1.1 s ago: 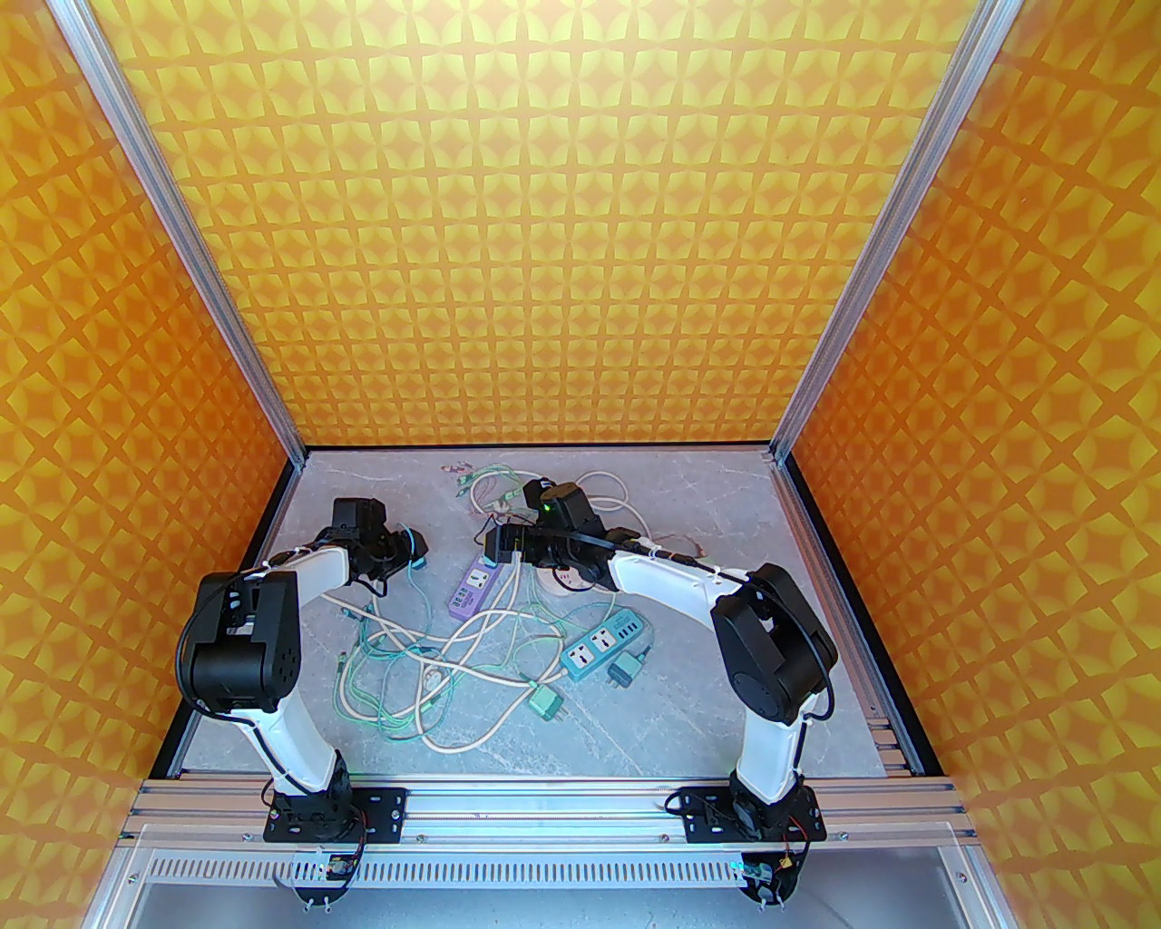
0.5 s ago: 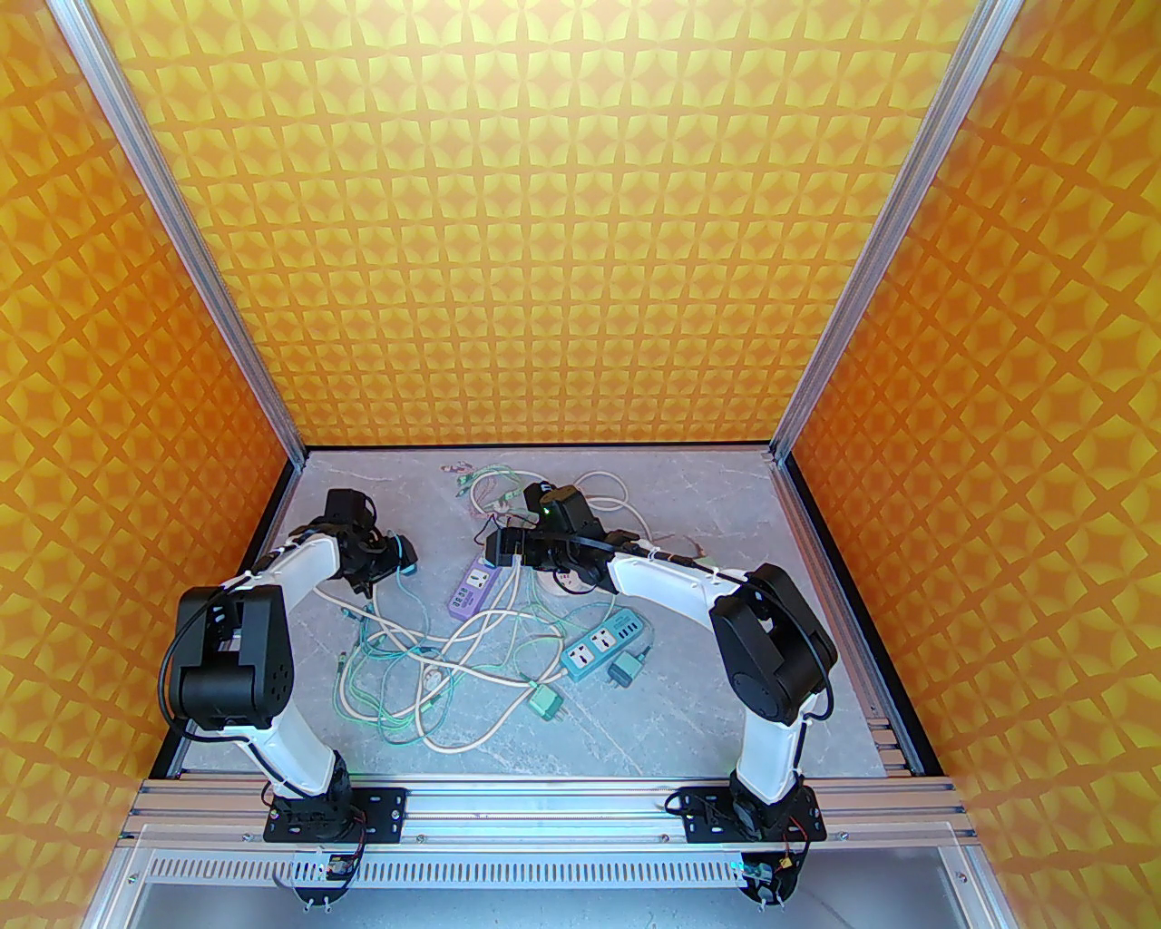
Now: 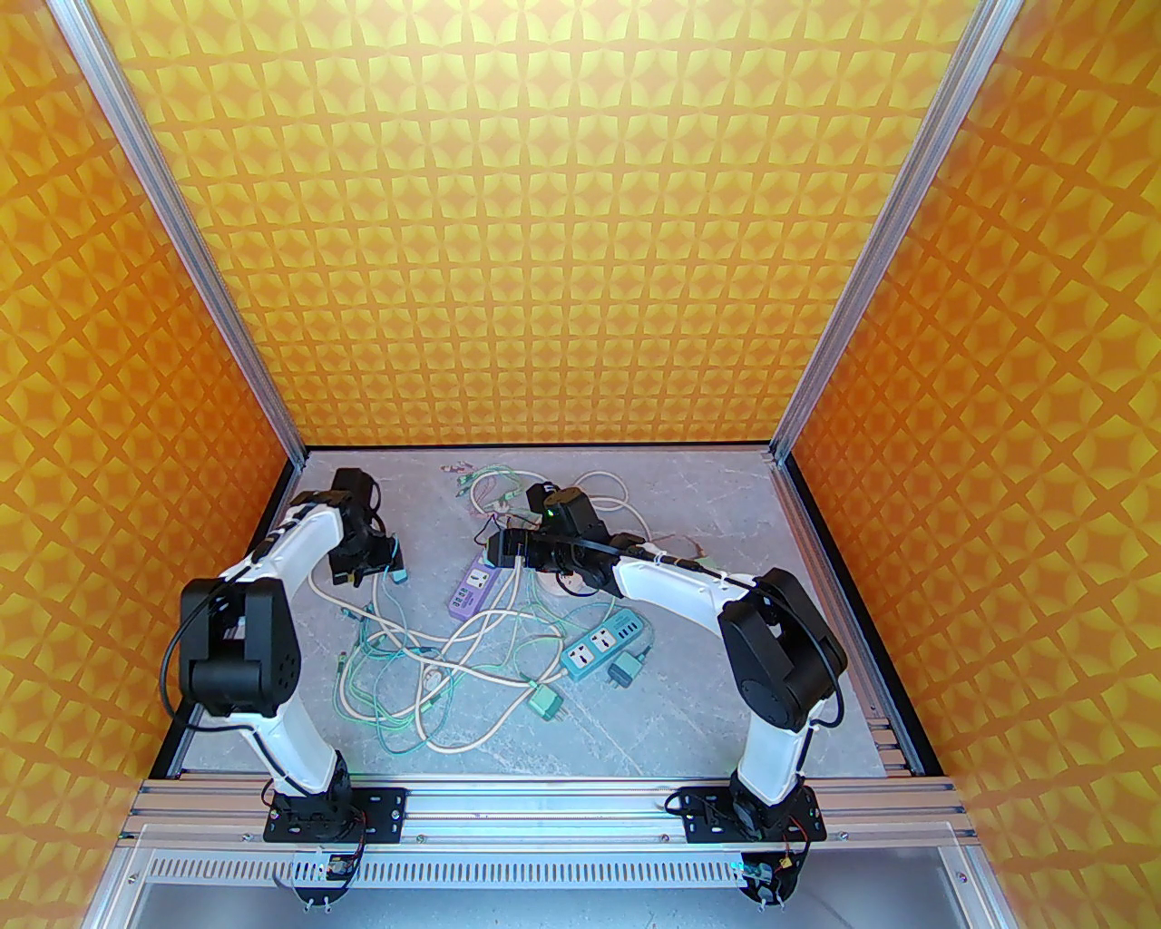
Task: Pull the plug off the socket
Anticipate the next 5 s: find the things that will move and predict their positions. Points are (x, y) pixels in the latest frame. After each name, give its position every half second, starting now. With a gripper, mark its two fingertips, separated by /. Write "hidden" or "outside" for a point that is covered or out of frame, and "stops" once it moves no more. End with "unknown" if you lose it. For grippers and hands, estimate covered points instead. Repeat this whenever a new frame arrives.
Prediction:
left gripper: (381, 572)/(401, 559) (354, 576)/(383, 568) (393, 563)/(424, 561) (448, 546)/(481, 550) (475, 550)/(501, 561) (484, 550)/(506, 564) (485, 549)/(505, 560) (486, 547)/(504, 556) (485, 543)/(503, 552) (483, 541)/(501, 550) (484, 533)/(502, 542)
right gripper: (492, 559)/(499, 539) (493, 557)/(500, 537) (511, 559)/(518, 539) (533, 563)/(541, 541) (552, 564)/(560, 542) (559, 564)/(566, 543) (550, 566)/(557, 545) (535, 571)/(544, 549) (499, 587)/(515, 564) (471, 590)/(491, 571) (467, 583)/(488, 570)

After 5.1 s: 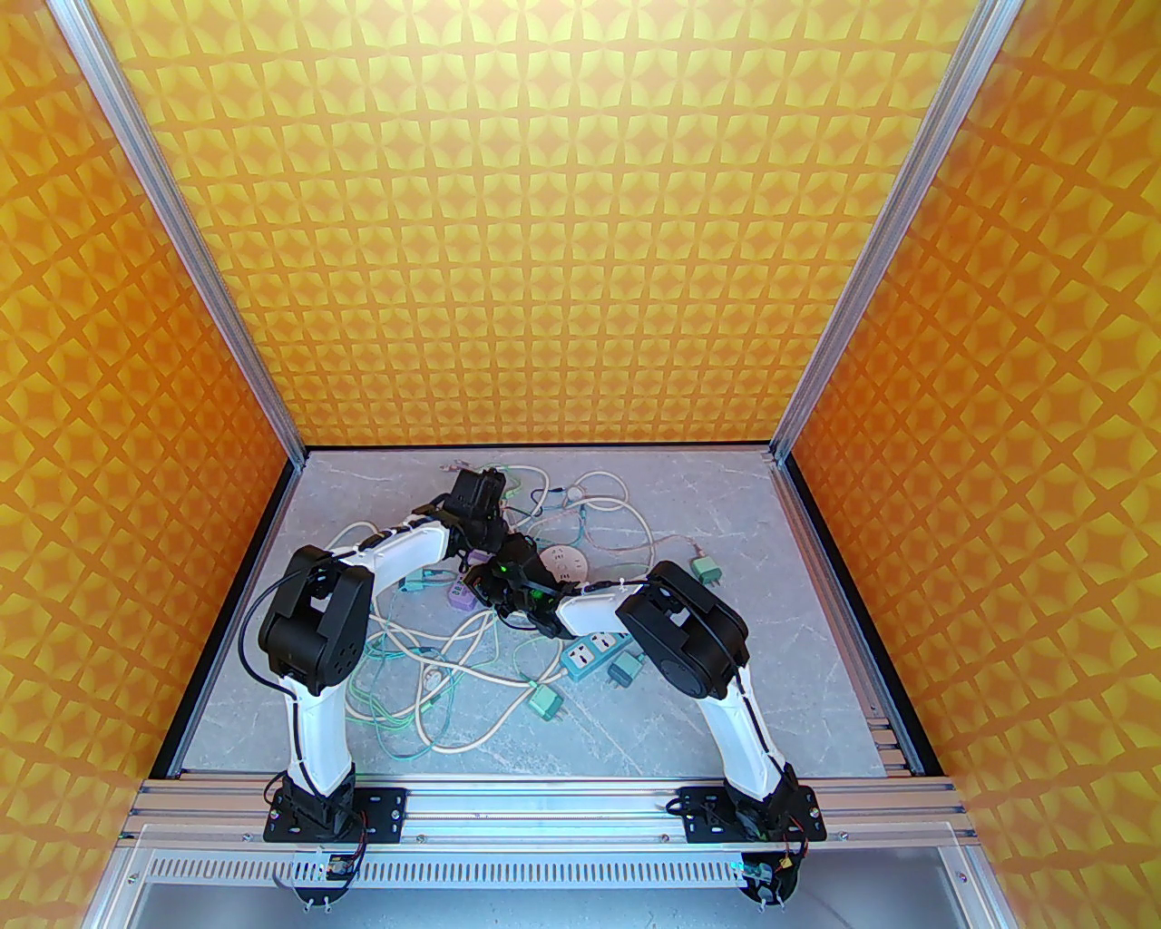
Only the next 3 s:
left gripper: (484, 532)/(502, 541) (472, 517)/(490, 524) (431, 520)/(450, 514) (417, 531)/(439, 517) (393, 528)/(428, 511) (334, 560)/(388, 542) (312, 581)/(378, 567)
right gripper: (466, 582)/(488, 570) (466, 582)/(488, 570) (460, 554)/(474, 532) (508, 547)/(523, 523) (584, 541)/(640, 533) (654, 551)/(731, 553) (683, 558)/(757, 563)

